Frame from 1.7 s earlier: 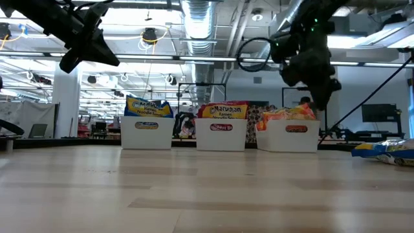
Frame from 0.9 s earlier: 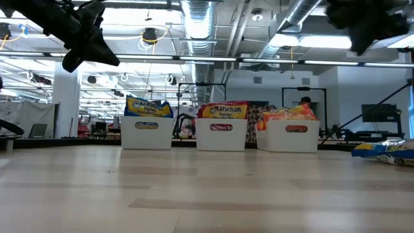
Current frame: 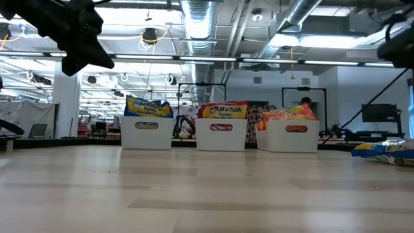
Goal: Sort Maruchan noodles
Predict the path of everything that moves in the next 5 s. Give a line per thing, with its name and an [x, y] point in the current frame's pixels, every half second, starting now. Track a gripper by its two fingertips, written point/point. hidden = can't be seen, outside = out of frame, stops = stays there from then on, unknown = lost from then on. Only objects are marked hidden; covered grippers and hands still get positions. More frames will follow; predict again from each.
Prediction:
blue soy sauce ramen packet: [393, 152] [393, 152] [393, 152] [393, 152] [393, 152] [395, 150] [395, 148] [392, 147] [383, 145] [348, 137] [292, 122]
robot's left gripper: [113, 65]/[113, 65] [113, 65]/[113, 65] [113, 65]/[113, 65] [113, 65]/[113, 65] [114, 67]/[114, 67] [114, 67]/[114, 67] [114, 67]/[114, 67] [114, 68]/[114, 68] [114, 68]/[114, 68] [114, 64]/[114, 64] [107, 59]/[108, 53]
robot's right gripper: outside outside outside [372, 103]/[409, 127] [410, 107]/outside outside outside outside [413, 160]/[413, 160] [342, 123]/[342, 123] [284, 104]/[284, 104]

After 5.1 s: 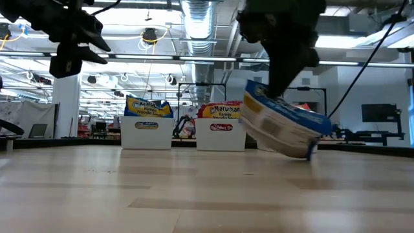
blue soy sauce ramen packet: [283, 121] [228, 106] [201, 80] [195, 79] [196, 79] [197, 78] [193, 74] [191, 67] [190, 65] [180, 71] [165, 79]
robot's left gripper: [106, 61]/[109, 51] [112, 71]/[121, 56] [129, 70]/[139, 55] [145, 63]/[154, 51] [163, 68]/[170, 58] [172, 69]/[177, 60] [167, 74]/[174, 65] [167, 71]/[174, 62] [174, 57]/[176, 53] [174, 51]/[174, 51] [167, 56]/[167, 56]
robot's right gripper: [273, 101]/[273, 101] [225, 80]/[225, 80] [203, 58]/[203, 58] [198, 56]/[198, 56] [197, 57]/[197, 57] [197, 56]/[197, 56] [192, 51]/[192, 51] [182, 42]/[182, 42] [185, 45]/[185, 45] [186, 46]/[186, 46] [183, 36]/[188, 45]

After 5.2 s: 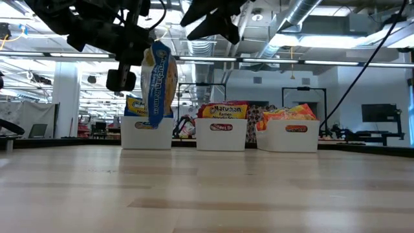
blue soy sauce ramen packet: [159, 83] [161, 68] [164, 56] [170, 52] [167, 51] [163, 49] [169, 52] [181, 64] [189, 67] [198, 72] [203, 79]
robot's left gripper: [165, 54]/[165, 54] [158, 45]/[158, 45] [167, 24]/[167, 24] [171, 27]/[171, 27] [171, 30]/[171, 30] [171, 32]/[171, 32] [172, 36]/[172, 36] [173, 30]/[174, 20] [173, 51]/[176, 38] [173, 54]/[177, 43] [170, 56]/[175, 44]
robot's right gripper: [182, 27]/[188, 40] [188, 35]/[192, 48] [195, 37]/[193, 47] [192, 35]/[185, 46] [185, 42]/[177, 52] [177, 44]/[173, 50] [177, 51]/[177, 52] [192, 58]/[192, 58] [201, 65]/[200, 65] [206, 66]/[206, 66] [209, 69]/[209, 69]

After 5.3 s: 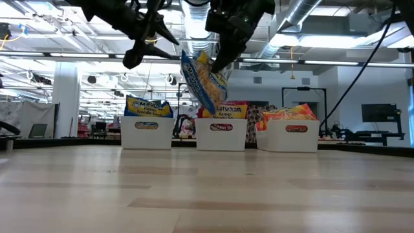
blue soy sauce ramen packet: [204, 82] [210, 85] [212, 85] [209, 83] [206, 81] [200, 82] [187, 88] [180, 127] [178, 142] stops
robot's left gripper: [172, 57]/[178, 46] [186, 63]/[191, 52] [199, 71]/[204, 60] [201, 69]/[206, 58] [203, 62]/[204, 60] [202, 62]/[202, 62] [191, 59]/[191, 59] [189, 60]/[189, 60] [187, 62]/[187, 62] [167, 52]/[167, 52] [137, 54]/[137, 54]
robot's right gripper: [212, 72]/[212, 72] [217, 74]/[217, 74] [220, 76]/[220, 76] [214, 71]/[214, 72] [215, 72]/[215, 72] [214, 72]/[214, 74] [225, 73]/[224, 76] [228, 77]/[227, 79] [222, 75]/[222, 78] [214, 82]/[211, 86] [203, 124]/[195, 121]

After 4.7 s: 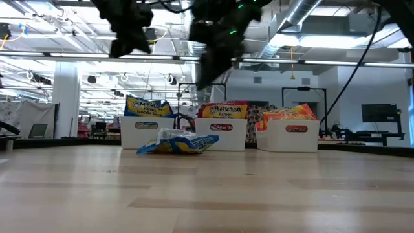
blue soy sauce ramen packet: [178, 142] [177, 142] [169, 142] [161, 142] [168, 132] [190, 134] [201, 142] stops
robot's left gripper: [152, 51]/[152, 51] [132, 51]/[132, 51] [131, 52]/[131, 52] [132, 52]/[132, 52] [132, 52]/[132, 52] [131, 51]/[131, 51] [121, 39]/[121, 39] [115, 43]/[115, 43] [104, 48]/[104, 48] [110, 48]/[110, 48] [105, 53]/[105, 53]
robot's right gripper: [205, 91]/[199, 93] [209, 146]/[200, 137] [186, 146]/[182, 135] [180, 141]/[179, 139] [190, 132]/[190, 132] [189, 89]/[189, 89] [182, 78]/[183, 80] [212, 84]/[218, 93] [254, 93]/[256, 97] [240, 85]/[245, 91] [227, 113]/[238, 122]

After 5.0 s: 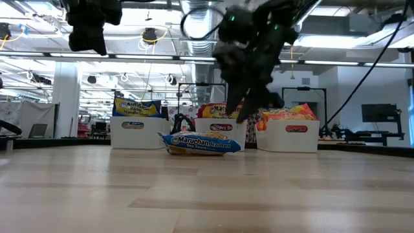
blue soy sauce ramen packet: [201, 143] [201, 143] [201, 143] [189, 143] [160, 143] [131, 143] [107, 143] [107, 143] [107, 143] [108, 143] [118, 143]
robot's left gripper: [105, 53]/[105, 53] [119, 69]/[119, 69] [130, 94]/[130, 94] [121, 110]/[121, 110] [115, 115]/[115, 115] [112, 107]/[112, 107] [100, 85]/[100, 85] [74, 92]/[74, 92] [85, 100]/[85, 100] [70, 150]/[70, 150] [62, 166]/[62, 166]
robot's right gripper: [227, 113]/[238, 122] [218, 129]/[234, 138] [218, 130]/[233, 138] [207, 137]/[223, 146] [170, 130]/[185, 142] [150, 121]/[166, 134] [142, 96]/[154, 107] [137, 91]/[146, 101] [131, 110]/[140, 120] [130, 115]/[138, 123] [137, 125]/[146, 133]

